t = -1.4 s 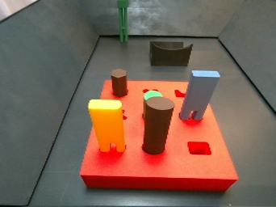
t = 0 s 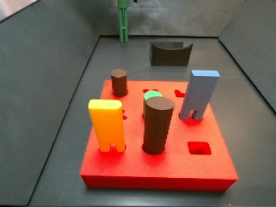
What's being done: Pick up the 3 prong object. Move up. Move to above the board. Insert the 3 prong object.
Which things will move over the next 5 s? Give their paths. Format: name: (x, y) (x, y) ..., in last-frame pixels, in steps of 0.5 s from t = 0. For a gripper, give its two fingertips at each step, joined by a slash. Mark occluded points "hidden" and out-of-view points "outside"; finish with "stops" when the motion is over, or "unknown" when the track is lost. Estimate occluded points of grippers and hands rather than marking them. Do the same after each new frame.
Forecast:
green three-prong object: (123, 19) (124, 19) (125, 19) (126, 19) (128, 13) (131, 7) hidden hidden hidden (135, 1) (130, 5)
gripper: (135, 3)/(118, 7) (133, 2)/(118, 6) (129, 2)/(122, 4) (130, 2)/(123, 4) outside outside outside outside outside outside outside

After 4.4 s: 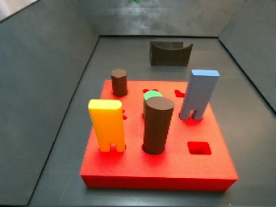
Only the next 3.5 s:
green three-prong object: (135, 0) (131, 4) (127, 10) (135, 13) (142, 17) (147, 26) (151, 38) (155, 51)
gripper: outside outside outside outside outside outside (182, 25)/(160, 22) (172, 35)/(151, 31)

